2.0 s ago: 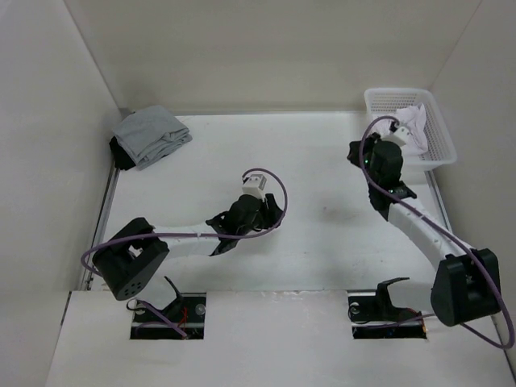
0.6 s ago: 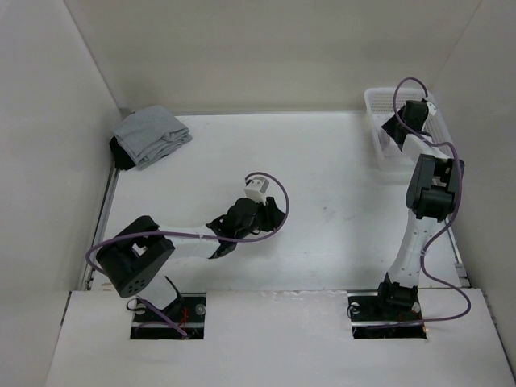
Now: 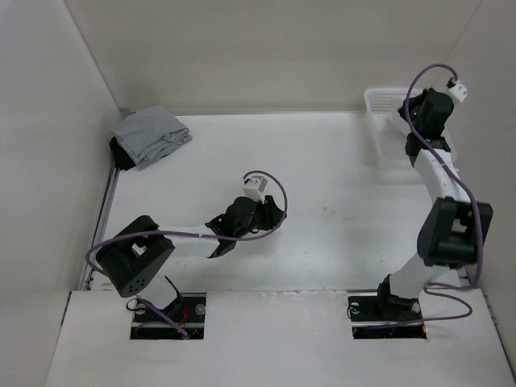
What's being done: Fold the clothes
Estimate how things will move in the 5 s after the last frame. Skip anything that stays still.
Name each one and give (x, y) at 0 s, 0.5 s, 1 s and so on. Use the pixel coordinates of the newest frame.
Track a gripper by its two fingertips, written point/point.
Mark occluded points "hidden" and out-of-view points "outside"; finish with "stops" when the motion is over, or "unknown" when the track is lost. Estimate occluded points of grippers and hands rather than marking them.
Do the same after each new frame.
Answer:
white tank top: (410, 129) (338, 154) (273, 214) (280, 144) (266, 190) (264, 195) (264, 195) (264, 195) (266, 195) (278, 201) (287, 208)
robot's left gripper: (277, 212)/(285, 214) (251, 196)/(259, 195) (216, 192)/(224, 189) (213, 191)/(220, 187) (195, 202)/(202, 197) (219, 215)/(226, 211) (226, 215)/(234, 212) (226, 214)/(234, 211) (225, 215)/(233, 212) (224, 213)/(232, 210) (239, 216)/(250, 215)
robot's right gripper: (407, 98)/(407, 98) (375, 53)/(375, 53) (293, 107)/(293, 107) (277, 83)/(277, 83) (247, 232)/(250, 230) (275, 192)/(281, 193) (275, 182)/(281, 183) (279, 181)/(286, 182) (280, 180)/(281, 180) (300, 189)/(300, 189) (330, 241)/(330, 241)

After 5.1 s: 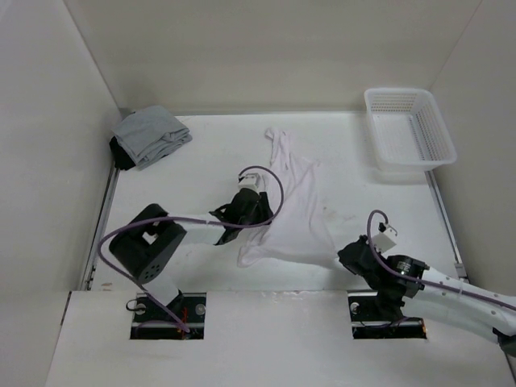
white tank top: (289, 210) (281, 189) (280, 187) (279, 186) (277, 188) (274, 192) (272, 193) (271, 195) (268, 198) (266, 198) (274, 187)
robot's left gripper: (261, 213)/(271, 214) (248, 168)/(250, 167) (235, 196)/(240, 195) (249, 204)/(259, 204) (237, 212)/(240, 212) (230, 234)/(235, 233) (220, 244)/(229, 241) (231, 243)/(234, 242) (208, 223)/(210, 222) (205, 230)/(207, 229) (207, 229)/(209, 228)
robot's right gripper: (340, 252)/(340, 252) (340, 227)/(340, 227) (331, 222)/(331, 222) (324, 219)/(324, 219) (324, 221)/(324, 221) (324, 221)/(324, 221) (331, 225)/(331, 225) (331, 229)/(331, 229) (321, 238)/(325, 240) (313, 241)/(319, 244) (312, 246)/(313, 247)

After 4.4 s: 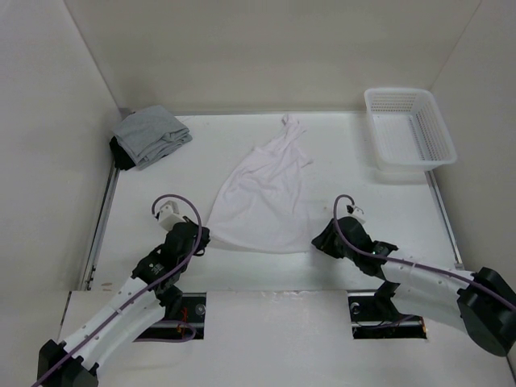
white tank top: (265, 199) (273, 188) (280, 178) (286, 170) (276, 185) (266, 134) (261, 133) (259, 171) (255, 205) (256, 184) (256, 157)
robot's left gripper: (205, 230)/(207, 229) (207, 230)/(209, 228) (210, 205)/(212, 204) (160, 118)/(161, 118) (179, 95)/(182, 94) (184, 75)/(186, 73) (169, 78)/(171, 76) (188, 206)/(190, 205) (188, 231)/(189, 230) (184, 162)/(185, 160) (186, 144)/(192, 137)
robot's right gripper: (313, 241)/(319, 244) (311, 246)/(314, 247) (320, 219)/(320, 219) (417, 124)/(417, 124) (369, 87)/(369, 87) (332, 62)/(332, 62) (357, 86)/(357, 86) (327, 221)/(327, 221) (317, 262)/(317, 262) (310, 143)/(310, 143) (298, 120)/(306, 125)

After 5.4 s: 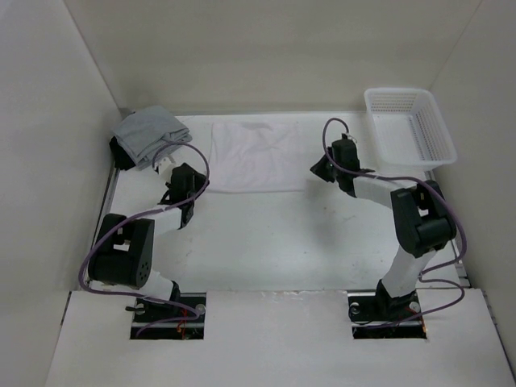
white tank top: (256, 157) (256, 157) (256, 157) (256, 157) (256, 157) (256, 189) (267, 228) (266, 209) (263, 201) stops
robot's left gripper: (195, 183)/(203, 175) (203, 191)/(207, 186) (202, 191)/(204, 188) (202, 190)/(203, 189) (203, 190)/(204, 188) (185, 167)/(186, 166) (193, 177)/(194, 176) (212, 157)/(213, 155) (203, 170)/(204, 169) (197, 188)/(198, 187) (192, 204)/(193, 201)
robot's right gripper: (311, 168)/(311, 168) (308, 184)/(313, 188) (304, 184)/(310, 189) (299, 187)/(302, 190) (302, 187)/(302, 187) (322, 174)/(322, 174) (329, 179)/(329, 179) (310, 164)/(310, 164) (318, 168)/(318, 168) (309, 212)/(309, 212) (306, 225)/(311, 227)

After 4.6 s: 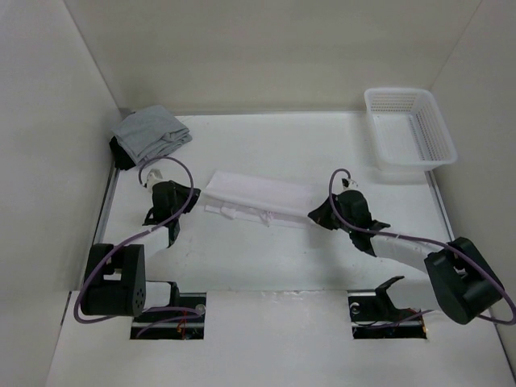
white tank top: (261, 199) (263, 203) (265, 206) (272, 206) (282, 206) (271, 206) stops
robot's left gripper: (197, 190)/(198, 189) (191, 203)/(193, 200) (245, 191)/(248, 189) (246, 199)/(250, 198) (232, 191)/(235, 190) (214, 191)/(217, 189) (246, 195)/(249, 194) (251, 209)/(253, 208) (246, 213)/(249, 211) (232, 185)/(241, 182) (212, 201)/(223, 196)
robot's right gripper: (309, 213)/(309, 213) (306, 224)/(313, 227) (309, 214)/(313, 217) (316, 213)/(316, 213) (312, 182)/(312, 182) (247, 188)/(253, 187) (265, 179)/(265, 179) (260, 188)/(260, 188) (262, 177)/(262, 177) (274, 156)/(280, 158) (322, 186)/(334, 191)

